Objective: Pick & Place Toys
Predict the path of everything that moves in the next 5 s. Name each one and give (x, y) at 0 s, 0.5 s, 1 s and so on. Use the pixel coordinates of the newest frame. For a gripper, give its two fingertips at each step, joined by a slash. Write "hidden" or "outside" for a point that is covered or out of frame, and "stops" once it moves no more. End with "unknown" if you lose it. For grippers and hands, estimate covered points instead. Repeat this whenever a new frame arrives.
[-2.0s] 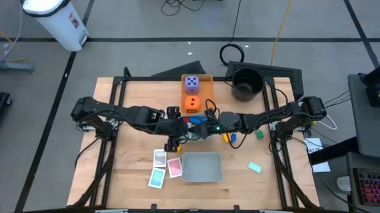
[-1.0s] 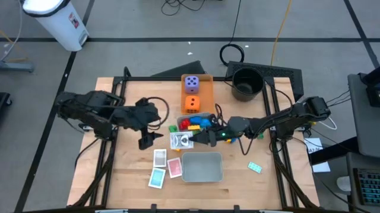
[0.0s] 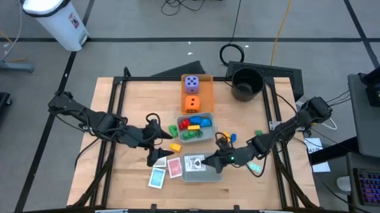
grey-backed card deck: (195, 163) (199, 163) (204, 161) (208, 156) (209, 155) (209, 156) stops
robot's left gripper: (174, 138)/(175, 153) (174, 139)/(176, 153) (175, 138)/(176, 153) (176, 132)/(178, 146) stops
robot's right gripper: (202, 162)/(202, 161) (204, 162)/(205, 161) (208, 164)/(209, 163) (212, 155)/(212, 152) stops

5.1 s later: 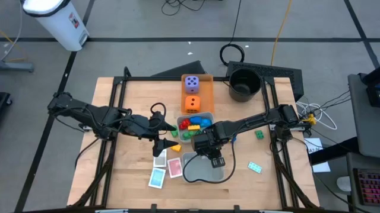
grey-backed card deck: (207, 158) (208, 169) stops
robot's left gripper: (177, 130)/(179, 144) (177, 130)/(179, 144) (174, 132)/(176, 145) (164, 144)/(167, 157) (164, 148)/(168, 159) (166, 148)/(169, 159) (166, 148)/(169, 159) (166, 145)/(170, 157) (167, 145)/(171, 156) stops
robot's right gripper: (211, 156)/(210, 151) (210, 155)/(209, 150) (204, 151)/(203, 146) (209, 129)/(210, 124) (226, 126)/(228, 121) (230, 134)/(237, 130) (231, 138)/(238, 135) (234, 136)/(241, 134) (234, 136)/(239, 134) (224, 130)/(227, 127) (217, 126)/(217, 121)

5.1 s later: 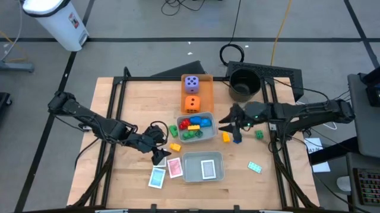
small blue toy brick: (237, 140) hidden hidden hidden hidden hidden hidden hidden hidden (195, 133) (195, 133)
robot's left gripper: (167, 143)/(172, 154) (168, 141)/(174, 151) (170, 138)/(176, 147) (171, 134)/(177, 143) (171, 134)/(177, 143) (171, 134)/(177, 143) (171, 134)/(177, 143) (171, 134)/(177, 143) (171, 137)/(176, 147) (173, 137)/(176, 148) (171, 128)/(172, 138)
robot's right gripper: (218, 128)/(219, 123) (231, 134)/(227, 128) (243, 140)/(235, 132) (243, 140)/(234, 132) (244, 141)/(237, 135) (240, 137)/(236, 133) (235, 133)/(232, 128) (216, 129)/(214, 123) (206, 131)/(205, 126) (202, 134)/(201, 129) (201, 135)/(200, 130)

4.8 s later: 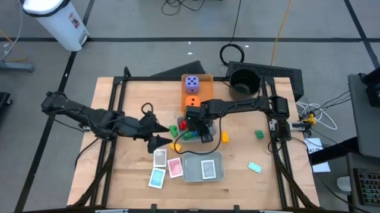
robot's left gripper: (170, 131)/(173, 141) (172, 127)/(173, 138) (172, 127)/(173, 138) (169, 127)/(171, 138) (166, 136)/(169, 147) (157, 155)/(166, 161) (152, 166)/(164, 168) (151, 177)/(165, 178) (150, 177)/(164, 181) (150, 173)/(165, 178) (148, 173)/(163, 178)
robot's right gripper: (199, 134)/(198, 129) (200, 135)/(199, 130) (201, 136)/(200, 129) (198, 127)/(196, 119) (186, 126)/(188, 118) (193, 134)/(196, 125) (203, 137)/(206, 127) (220, 141)/(222, 132) (226, 147)/(228, 138) stops

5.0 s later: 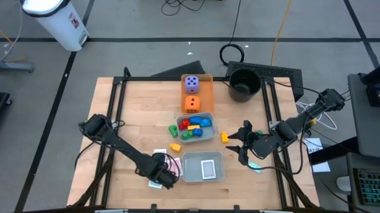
teal-backed card deck: (157, 178) (157, 181) (157, 182) (158, 183) (159, 182) (162, 171) (178, 150) (199, 128) (202, 120) (205, 115) (207, 113)
robot's left gripper: (148, 173)/(163, 178) (151, 175)/(166, 179) (153, 178)/(168, 182) (150, 179)/(164, 181) (151, 179)/(163, 181) (154, 167)/(166, 167) (176, 146)/(185, 146) (196, 126)/(203, 126) (199, 115)/(206, 113) stops
robot's right gripper: (226, 147)/(228, 138) (226, 147)/(228, 138) (225, 145)/(227, 137) (225, 145)/(227, 136) (225, 145)/(227, 136) (223, 146)/(225, 137) (218, 146)/(219, 137) (208, 146)/(209, 134) (199, 130)/(205, 120) (201, 121)/(205, 115) (202, 118)/(204, 116)

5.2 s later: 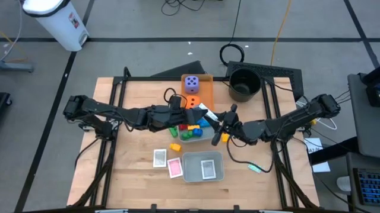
teal-backed card deck: (208, 112) (210, 119) (210, 147) (203, 154) (195, 159) (194, 165) stops
robot's left gripper: (202, 110)/(208, 110) (191, 95)/(195, 99) (180, 100)/(182, 109) (179, 107)/(183, 117) (180, 115)/(182, 127) (180, 119)/(180, 132) (180, 120)/(180, 133) (179, 120)/(180, 133) (179, 120)/(180, 133) (179, 120)/(180, 133) (169, 128)/(172, 142)
robot's right gripper: (205, 116)/(206, 113) (207, 123)/(208, 120) (211, 149)/(210, 147) (204, 155)/(204, 153) (198, 161)/(198, 158) (198, 168)/(197, 166) (198, 167)/(198, 164) (199, 168)/(199, 164) (199, 168)/(200, 161) (200, 156)/(201, 149) (198, 142)/(200, 134)

